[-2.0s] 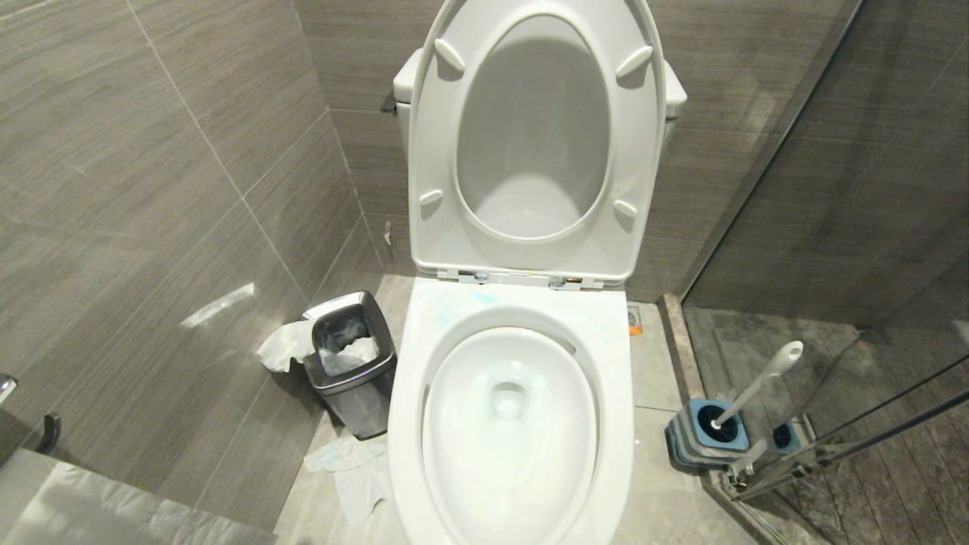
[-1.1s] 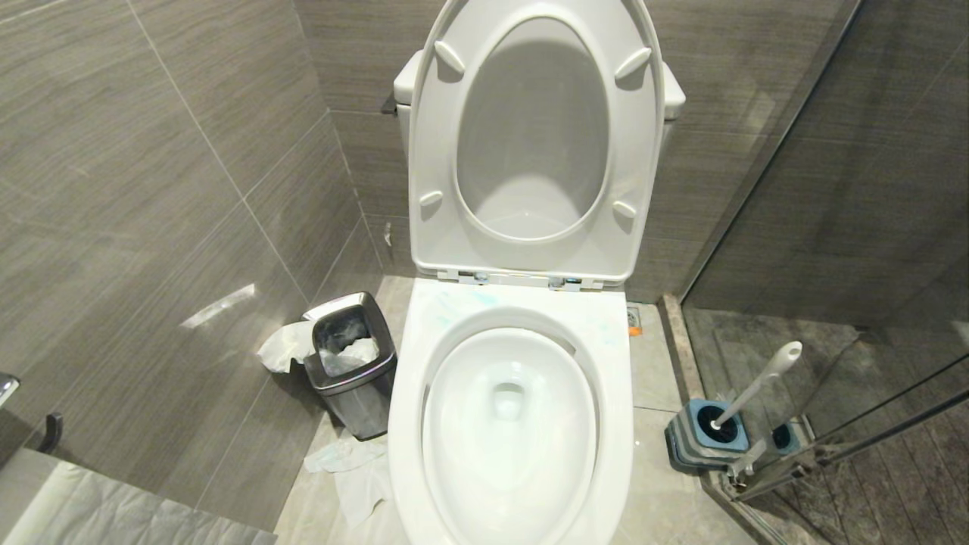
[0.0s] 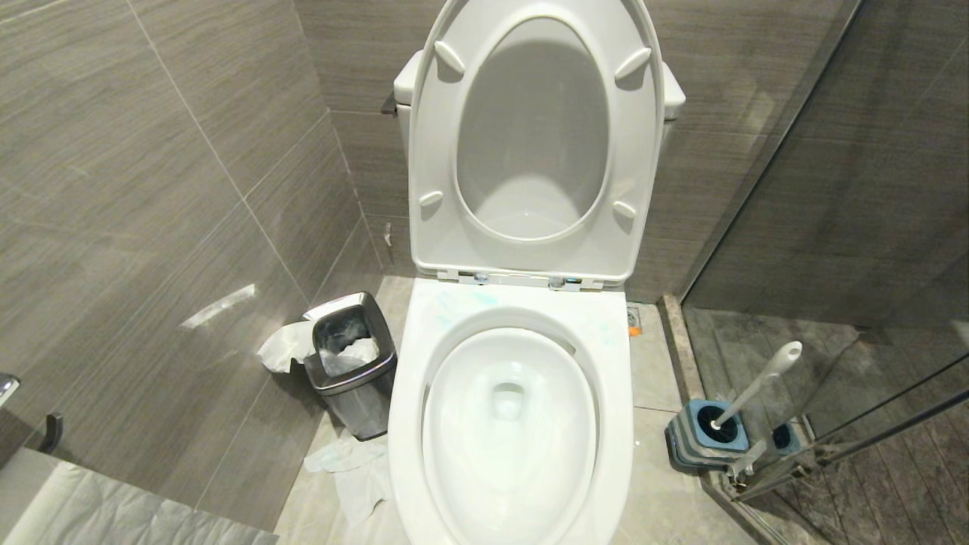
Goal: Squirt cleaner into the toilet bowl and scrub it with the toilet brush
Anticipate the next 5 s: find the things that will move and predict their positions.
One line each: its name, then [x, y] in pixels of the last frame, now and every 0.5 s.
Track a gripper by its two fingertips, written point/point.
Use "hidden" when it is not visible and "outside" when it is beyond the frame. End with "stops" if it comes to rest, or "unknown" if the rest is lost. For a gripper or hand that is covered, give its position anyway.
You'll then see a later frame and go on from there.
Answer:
white cleaner bottle with orange cap: [619, 332] [619, 332] [619, 332] [619, 332] [619, 332] [619, 332] [619, 332] [619, 331] [622, 327] [628, 310] hidden

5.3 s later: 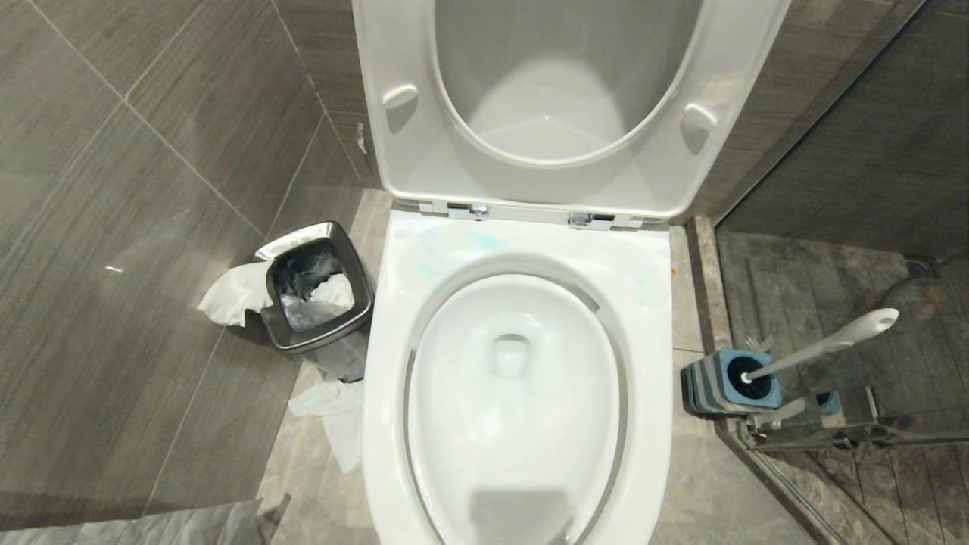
robot's right gripper: outside outside outside outside outside outside [919, 432]/[921, 432] [825, 360]/[827, 360] [784, 353]/[785, 353] [742, 350]/[769, 348] [714, 327]/[761, 323]

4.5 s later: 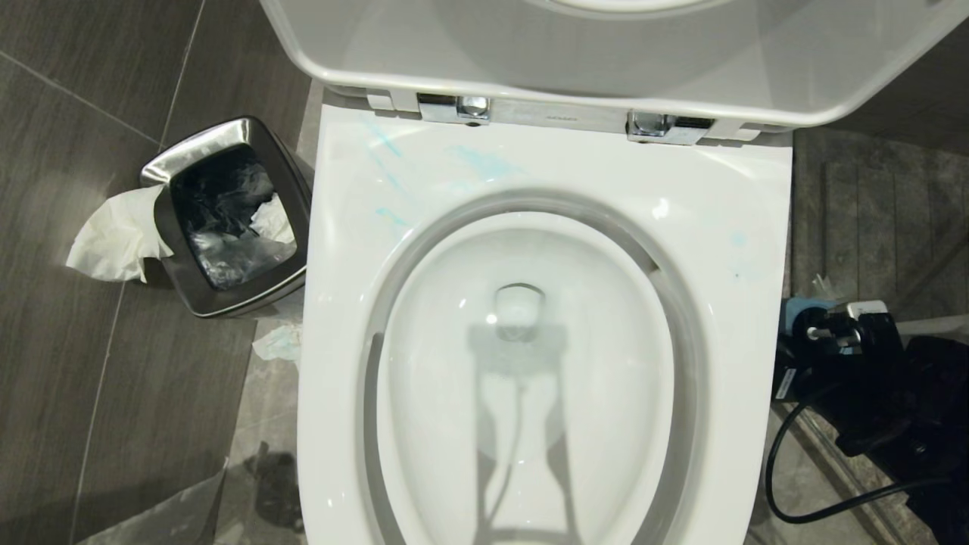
robot's right gripper: [746, 350]/[770, 349] [716, 329]/[763, 324] [683, 308]/[731, 300] [657, 279]/[705, 267] [645, 257]/[696, 242] [636, 255]/[687, 236] [632, 251]/[684, 228] [636, 241]/[689, 218] [636, 232]/[690, 210] stops

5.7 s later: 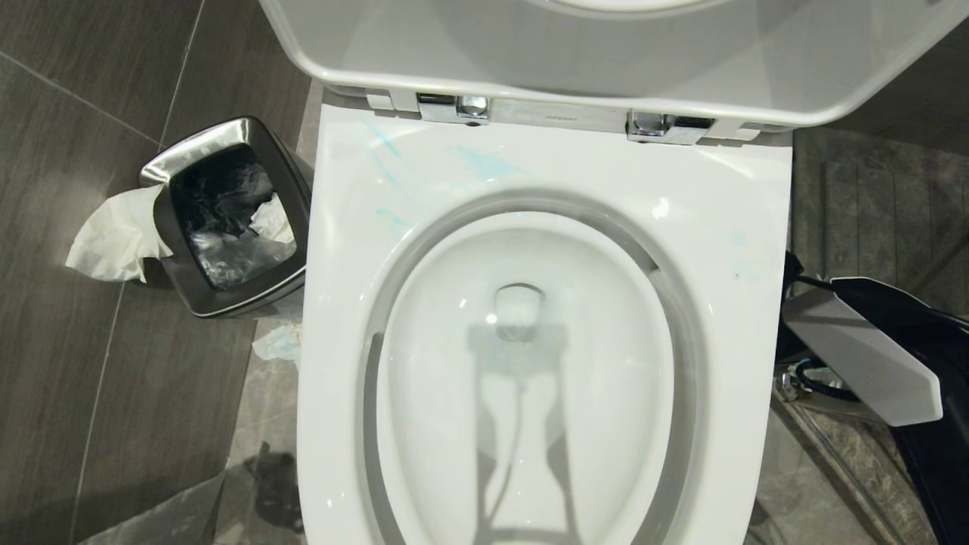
white cleaner bottle with orange cap: hidden hidden hidden hidden [780, 191] [858, 170] [896, 173] [913, 224] [950, 283] [962, 319] [963, 318]
robot's right gripper: [627, 225]/[680, 199] [635, 223]/[667, 207] [649, 217]/[677, 206] [667, 213]/[696, 202] [722, 195]/[757, 185] [796, 191]/[840, 185] [864, 175]/[916, 171] [925, 202]/outside outside outside outside

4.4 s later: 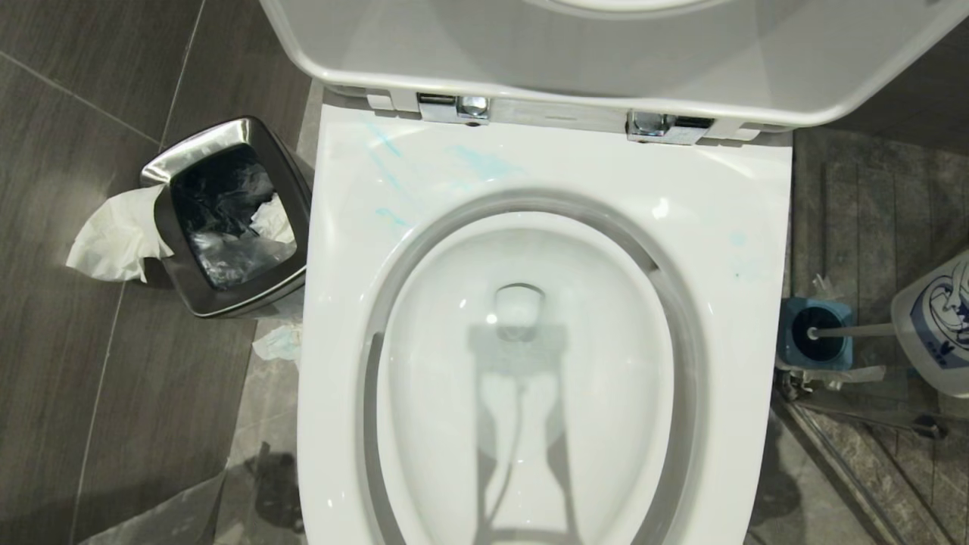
white cleaner bottle with orange cap: [961, 319] [963, 318] [964, 316] [964, 316] [964, 314] [966, 310] [965, 308] [963, 306] [953, 281] [920, 256] [876, 234]
robot's right gripper: outside outside outside outside outside outside outside outside outside [898, 257]/[953, 228] [823, 256]/[880, 226]

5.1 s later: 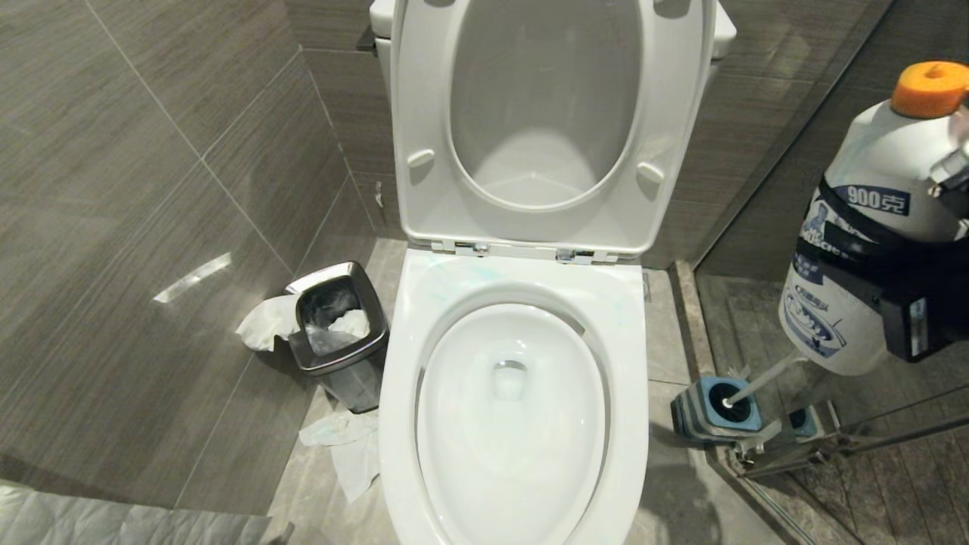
white cleaner bottle with orange cap: [871, 232] [825, 257] [771, 260] [725, 246] [695, 235] [684, 234] [673, 233] [662, 231] [651, 221] [640, 210] [630, 201]
robot's right gripper: [815, 260]/[870, 229] [777, 289]/[823, 251] [748, 295]/[785, 252] [718, 282]/[747, 238] [708, 271]/[727, 225] [706, 270]/[714, 224] [702, 261]/[705, 216] [690, 248]/[690, 205] [685, 234]/[679, 192] [677, 216]/[663, 175] [663, 200]/[647, 158]

